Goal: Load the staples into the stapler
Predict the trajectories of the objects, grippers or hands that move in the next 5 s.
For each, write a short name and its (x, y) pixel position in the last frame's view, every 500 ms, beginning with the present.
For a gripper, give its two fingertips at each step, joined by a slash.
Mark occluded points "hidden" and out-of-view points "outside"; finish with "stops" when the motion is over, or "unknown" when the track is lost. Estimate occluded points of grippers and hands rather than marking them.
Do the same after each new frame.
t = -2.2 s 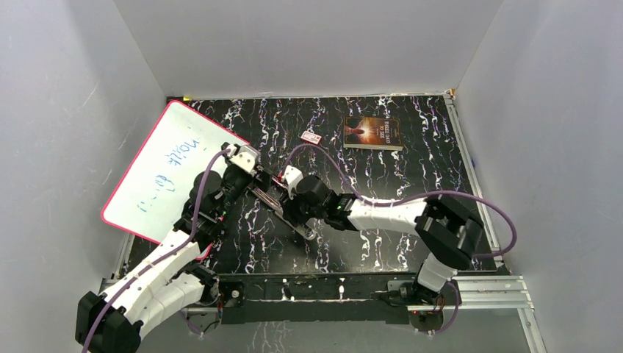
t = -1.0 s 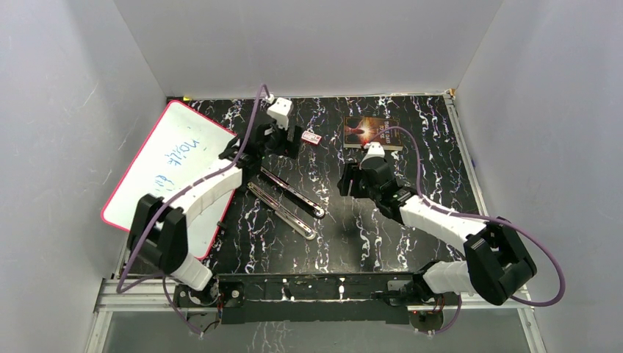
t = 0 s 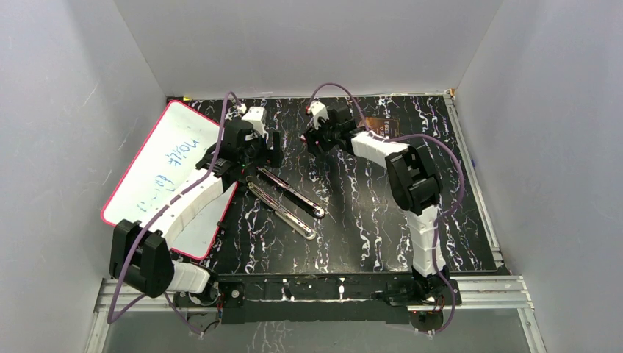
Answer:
red and white staple box sleeve: (311, 137) (311, 137) (310, 138) (313, 148) (327, 172) (329, 176) stops
robot's left gripper: (256, 151)/(283, 154) (256, 153)/(283, 156) (256, 154)/(283, 157) (257, 155)/(285, 158) (268, 153)/(294, 154) (272, 153)/(294, 146) (290, 155)/(300, 150) (305, 163)/(310, 159) (314, 168)/(318, 166) (319, 170)/(322, 168) (321, 171)/(324, 169)
robot's right gripper: (308, 149)/(320, 138) (307, 143)/(317, 131) (308, 145)/(315, 136) (313, 152)/(318, 145) (329, 179)/(334, 171) stops

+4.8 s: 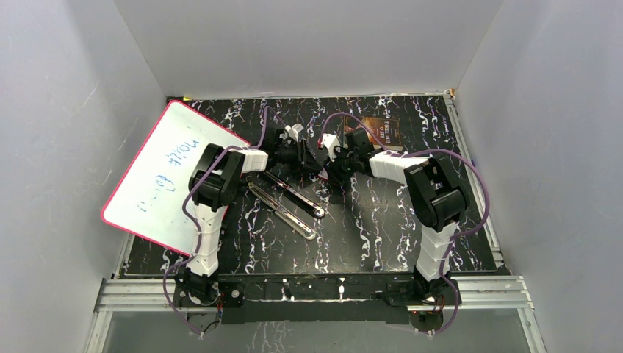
robot's right gripper: (328, 181)/(333, 173) (328, 181)/(333, 173) (328, 181)/(333, 173) (328, 181)/(333, 173) (328, 181)/(333, 173) (328, 181)/(333, 174) (328, 182)/(333, 174) (328, 187)/(337, 174) (342, 169)/(358, 169) (342, 180)/(354, 185) (344, 183)/(351, 185)

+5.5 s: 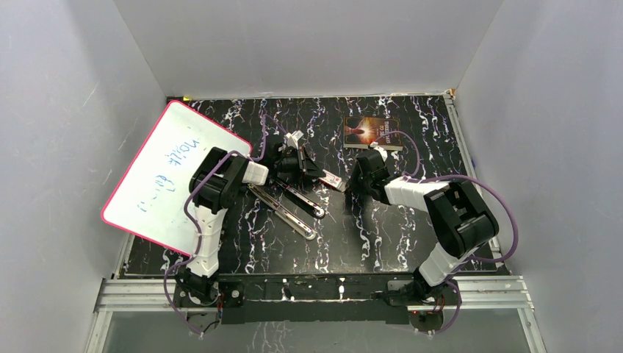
red and white staple box sleeve: (332, 180) (332, 180) (329, 177) (319, 169) (315, 169) (308, 167) stops
robot's left gripper: (326, 175)/(326, 174) (326, 174)/(326, 174) (323, 172)/(324, 171) (314, 163)/(314, 163) (309, 165)/(314, 161) (302, 163)/(312, 159) (300, 155)/(312, 150) (291, 149)/(306, 146) stops
robot's right gripper: (347, 185)/(350, 186) (342, 185)/(345, 186) (346, 184)/(346, 184) (355, 183)/(355, 183) (359, 184)/(360, 184) (361, 185)/(362, 185) (362, 185)/(362, 185) (362, 185)/(362, 185) (358, 175)/(358, 175) (353, 170)/(353, 170) (352, 171)/(352, 171)

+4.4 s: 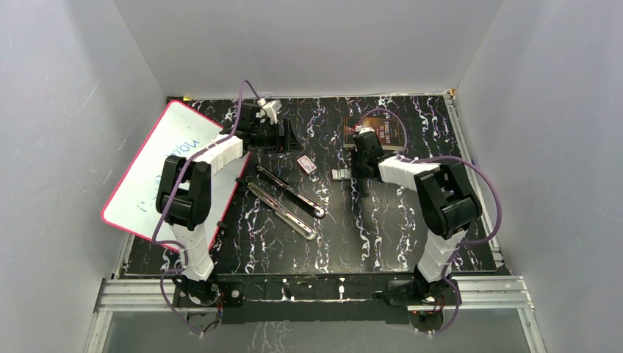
robot's right gripper: (355, 172)/(355, 172) (352, 171)/(352, 171) (352, 169)/(355, 169) (347, 160)/(350, 159) (341, 171)/(345, 171) stops

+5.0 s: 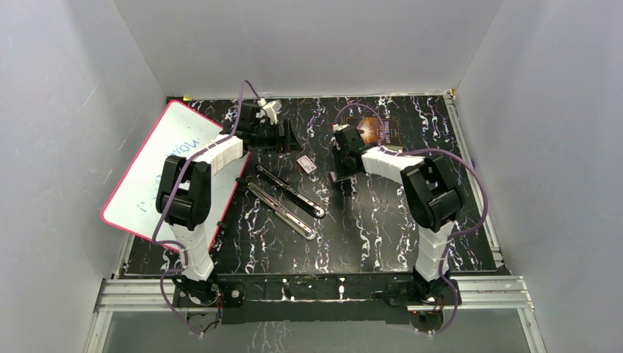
robot's right gripper: (340, 173)/(346, 172) (340, 172)/(346, 170) (339, 168)/(346, 167) (342, 177)/(349, 175) (338, 197)/(344, 195) (333, 210)/(339, 206) (331, 214)/(338, 210) (329, 214)/(339, 208) (329, 197)/(341, 192) (335, 199)/(346, 195) (335, 202)/(346, 199)

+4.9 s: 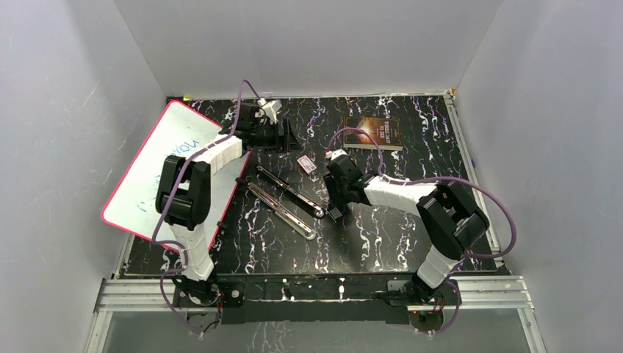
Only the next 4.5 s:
robot's right gripper: (333, 200)/(344, 196) (336, 205)/(347, 201) (344, 214)/(355, 210) (346, 181)/(354, 179) (345, 168)/(346, 168) (347, 170)/(349, 169) (348, 172)/(351, 171) (350, 172)/(350, 172) (350, 171)/(350, 171) (348, 163)/(349, 163)

